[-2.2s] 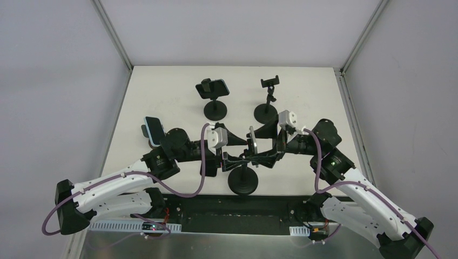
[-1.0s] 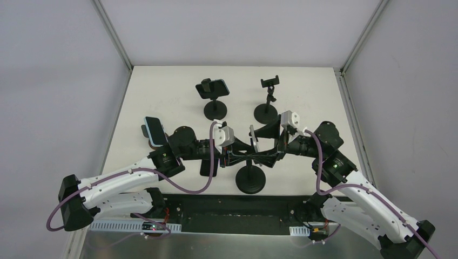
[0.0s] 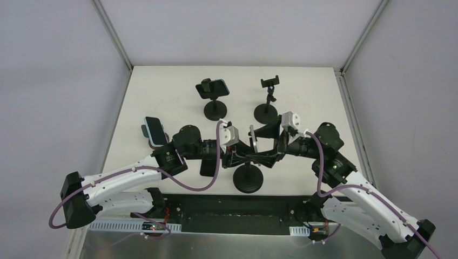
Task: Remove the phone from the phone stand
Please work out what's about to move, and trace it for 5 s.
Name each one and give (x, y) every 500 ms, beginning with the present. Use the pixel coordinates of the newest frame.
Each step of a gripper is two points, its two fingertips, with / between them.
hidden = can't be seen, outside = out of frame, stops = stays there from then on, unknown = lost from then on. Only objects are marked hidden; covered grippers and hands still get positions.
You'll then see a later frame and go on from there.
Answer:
silver phone: (253, 139) (250, 145) (245, 154) (239, 151) (233, 140) (229, 129) (230, 120) (230, 120) (235, 150) (239, 170) (244, 169)
black phone stand with round base: (248, 167) (244, 171) (238, 176) (232, 173) (227, 163) (221, 154) (216, 146) (214, 145) (220, 163) (224, 174) (230, 176)
robot's left gripper: (254, 150)/(255, 155) (254, 155)/(254, 160) (248, 160)/(248, 166) (239, 166)/(238, 172) (230, 137)/(232, 141) (226, 138)/(229, 142) (222, 128)/(225, 131) (218, 127)/(222, 131) (232, 155)/(233, 160) (235, 167)/(235, 173) (241, 174)/(240, 179)
robot's right gripper: (246, 154)/(248, 134) (249, 159)/(252, 133) (257, 155)/(262, 134) (263, 157)/(270, 138) (264, 154)/(274, 138) (263, 153)/(274, 138) (262, 154)/(274, 139) (262, 154)/(274, 139) (263, 158)/(275, 142) (264, 170)/(272, 149) (255, 172)/(259, 148)

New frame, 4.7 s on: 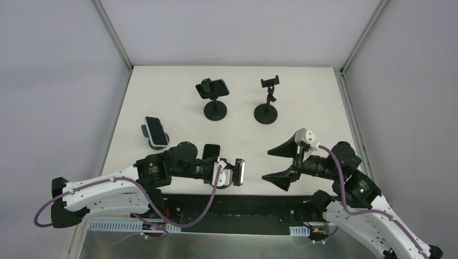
silver phone: (240, 172) (248, 166) (250, 162) (250, 162) (250, 160) stops
black phone stand with round base: (225, 175) (236, 178) (240, 178) stops
robot's left gripper: (236, 169)/(236, 175) (245, 168)/(244, 173) (249, 167)/(248, 172) (249, 167)/(248, 173) (249, 163)/(249, 169) (250, 163)/(249, 169) (250, 166)/(249, 171) stops
robot's right gripper: (262, 175)/(267, 152) (254, 176)/(256, 150) (249, 176)/(252, 150) (248, 177)/(250, 150) (247, 177)/(249, 150) (244, 175)/(246, 150) (245, 177)/(247, 152) stops

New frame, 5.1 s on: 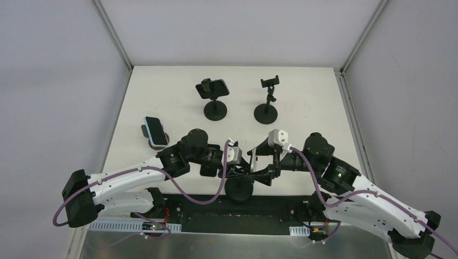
silver phone: (253, 162) (254, 158) (254, 156) (255, 155) (256, 155) (256, 155) (257, 155) (257, 154) (257, 149) (257, 147) (261, 152)
black phone stand with round base: (242, 180) (244, 177) (246, 175) (247, 173) (247, 173) (248, 173) (248, 174) (248, 174) (249, 172) (249, 172) (252, 175)
robot's left gripper: (251, 167)/(251, 173) (253, 158)/(253, 163) (253, 158)/(253, 165) (253, 154)/(253, 166) (254, 161)/(254, 164) (255, 161)/(254, 165) (255, 161)/(254, 165) (255, 162)/(254, 166) (256, 161)/(255, 165) (255, 158)/(255, 162) (254, 164)/(253, 168)
robot's right gripper: (245, 175)/(247, 154) (243, 165)/(249, 146) (243, 166)/(249, 147) (244, 166)/(250, 148) (245, 165)/(252, 147) (246, 166)/(252, 148) (245, 170)/(253, 149) (246, 168)/(253, 150) (248, 162)/(254, 145) (248, 157)/(253, 141) (251, 164)/(255, 148)

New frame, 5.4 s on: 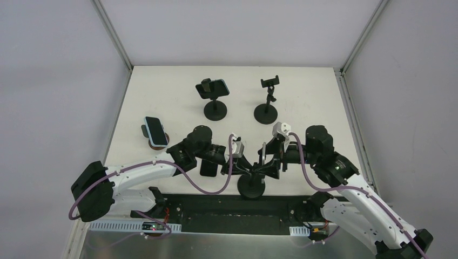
robot's left gripper: (253, 171)/(252, 174) (254, 167)/(251, 181) (259, 162)/(255, 181) (261, 161)/(258, 176) (261, 161)/(260, 170) (261, 164)/(260, 168) (261, 164)/(260, 169) (262, 163)/(262, 167) (262, 163)/(262, 168) (261, 175)/(260, 179) (260, 178)/(260, 180)

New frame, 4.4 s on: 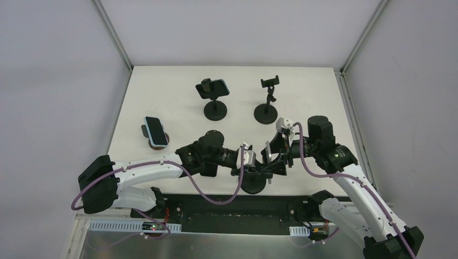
robot's left gripper: (263, 170)/(262, 174) (260, 178)/(260, 181) (261, 176)/(260, 179) (262, 175)/(261, 177) (258, 169)/(258, 171) (257, 167)/(257, 167) (257, 159)/(255, 170) (264, 168)/(260, 180) (265, 169)/(262, 181) (267, 168)/(264, 178) (267, 162)/(266, 172)

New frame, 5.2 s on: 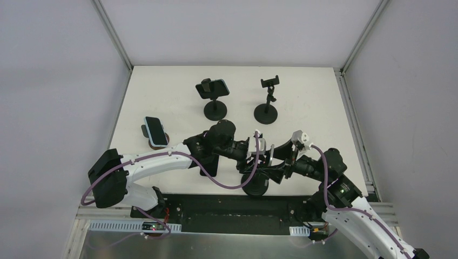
silver phone: (271, 158) (271, 160) (271, 157) (267, 155) (262, 155) (261, 155) (261, 154) (264, 147) (265, 144) stops
black phone stand with round base: (258, 176) (258, 179) (258, 175) (256, 176) (252, 176) (252, 176) (251, 175) (251, 168) (253, 164) stops
robot's left gripper: (267, 160)/(266, 171) (268, 158)/(266, 175) (267, 165)/(267, 169) (262, 160)/(261, 164) (259, 164)/(258, 168) (259, 163)/(258, 168) (260, 157)/(257, 172) (260, 151)/(258, 173) (263, 148)/(264, 166) (264, 149)/(265, 160) (264, 149)/(264, 160)
robot's right gripper: (258, 169)/(263, 154) (257, 171)/(262, 156) (258, 166)/(264, 152) (254, 166)/(261, 148) (254, 165)/(261, 145) (252, 164)/(257, 151) (252, 163)/(258, 150) (252, 153)/(260, 143) (252, 149)/(262, 140) (254, 147)/(264, 139) (254, 144)/(266, 136)

